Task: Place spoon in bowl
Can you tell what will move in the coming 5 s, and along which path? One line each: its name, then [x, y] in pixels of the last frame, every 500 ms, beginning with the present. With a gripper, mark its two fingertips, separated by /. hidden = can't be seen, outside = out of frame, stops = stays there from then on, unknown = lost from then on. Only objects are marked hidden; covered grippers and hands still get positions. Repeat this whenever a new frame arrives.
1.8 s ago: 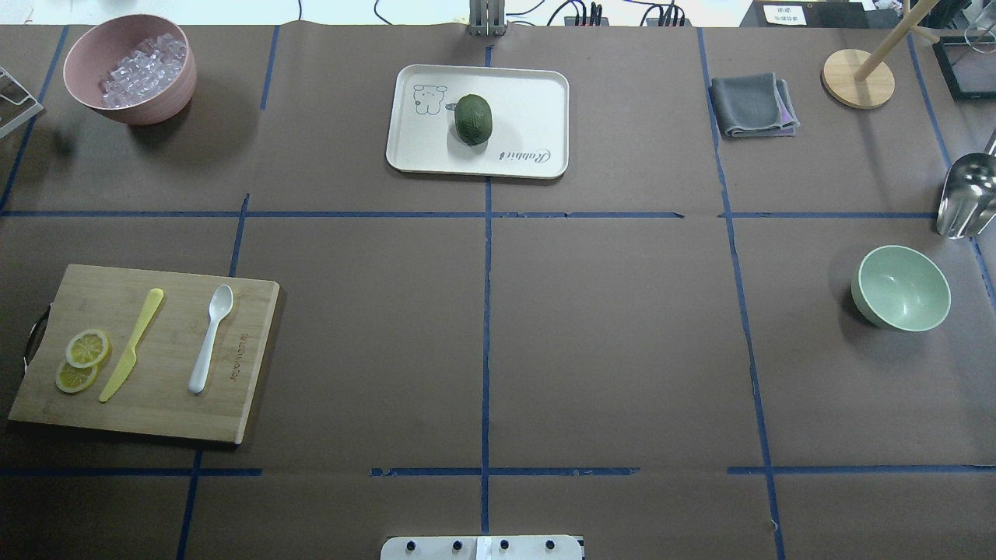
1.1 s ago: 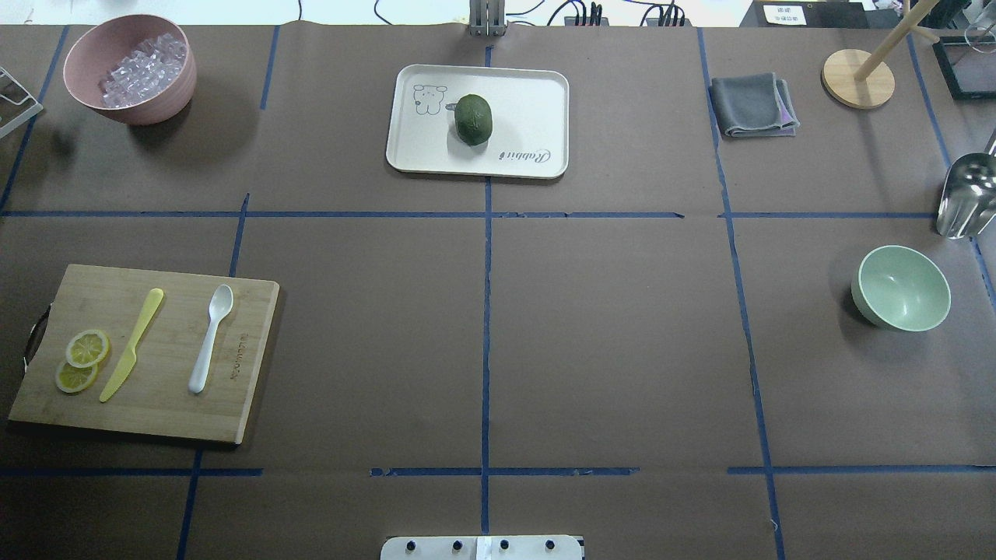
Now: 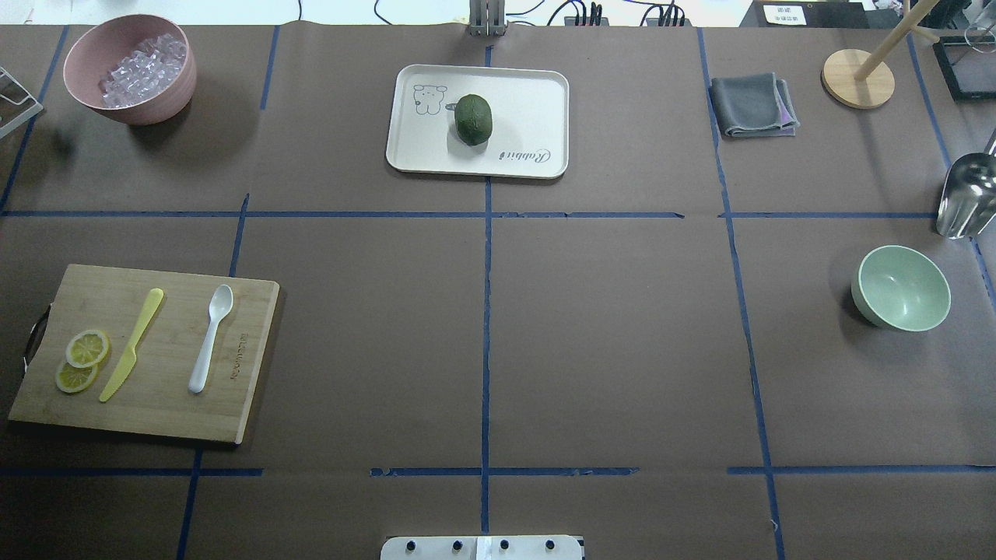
light green bowl: [901, 288] [901, 288] [901, 288] [901, 288] [901, 288] [899, 288] [896, 288] [859, 282] [747, 263] [635, 244] [514, 281]
robot's right gripper: outside outside outside [966, 251]/outside [929, 274]/[984, 277] [916, 284]/[971, 285] [920, 290]/[948, 290] [922, 286]/[925, 286] [858, 241]/[861, 241] [687, 243]/[690, 243] [559, 293]/[562, 294]

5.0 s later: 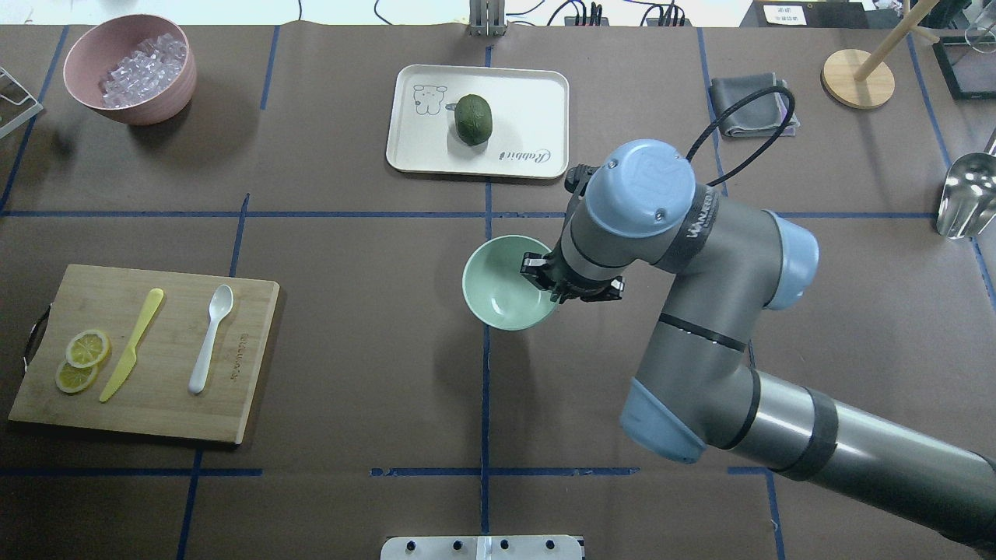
light green bowl: [512, 282] [471, 290] [478, 296] [483, 299] stops
robot's left gripper: outside outside outside outside outside outside/[50, 251] [111, 295]/[175, 298] [169, 310]/[225, 311] [182, 323]/[232, 325] [188, 329]/[233, 332] [202, 333]/[225, 335]
robot's right gripper: [558, 293]/[561, 294] [511, 303]/[514, 304] [522, 308]/[525, 309] [508, 303]/[536, 312] [520, 269]/[580, 287] [609, 232]/[674, 240] [715, 202]/[780, 202] [806, 186]/[871, 179] [817, 184]/[882, 176] stops

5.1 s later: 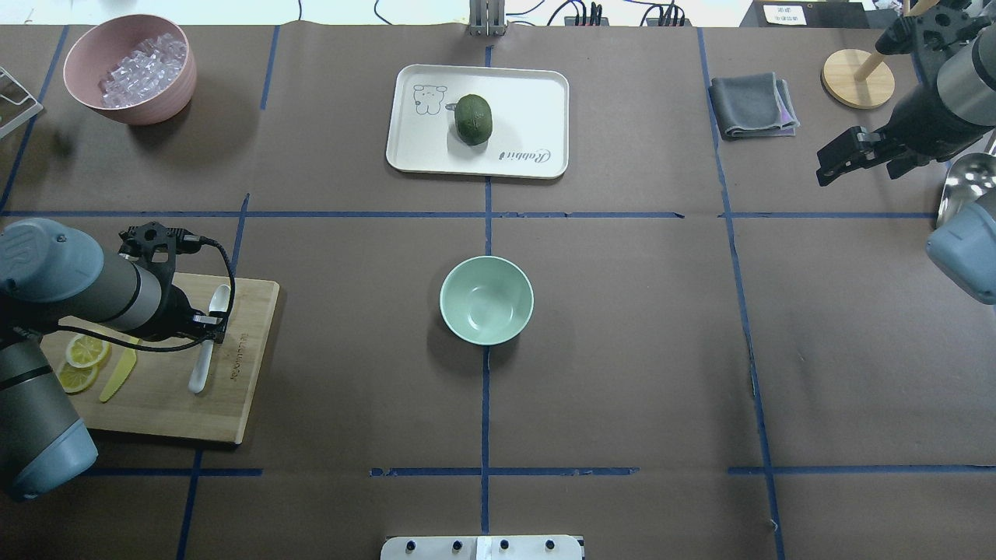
white plastic spoon: [210, 334] [211, 334] [232, 332] [375, 322] [472, 318] [489, 324] stops
robot's left gripper: [204, 334]/[224, 336] [207, 338]/[217, 339] [229, 331]/[240, 331] [375, 311]/[387, 310] [474, 318]/[484, 316] [481, 320]/[492, 317] [460, 322]/[513, 310] [413, 309]/[478, 298] [245, 245]/[313, 252] [34, 181]/[99, 196] outside
robot's right gripper: [821, 180]/[887, 173] [821, 179]/[887, 172] [825, 176]/[891, 170] [837, 177]/[903, 173] [840, 177]/[906, 172] [841, 175]/[907, 171] [841, 174]/[907, 170] [863, 175]/[929, 169] [968, 191]/outside outside outside

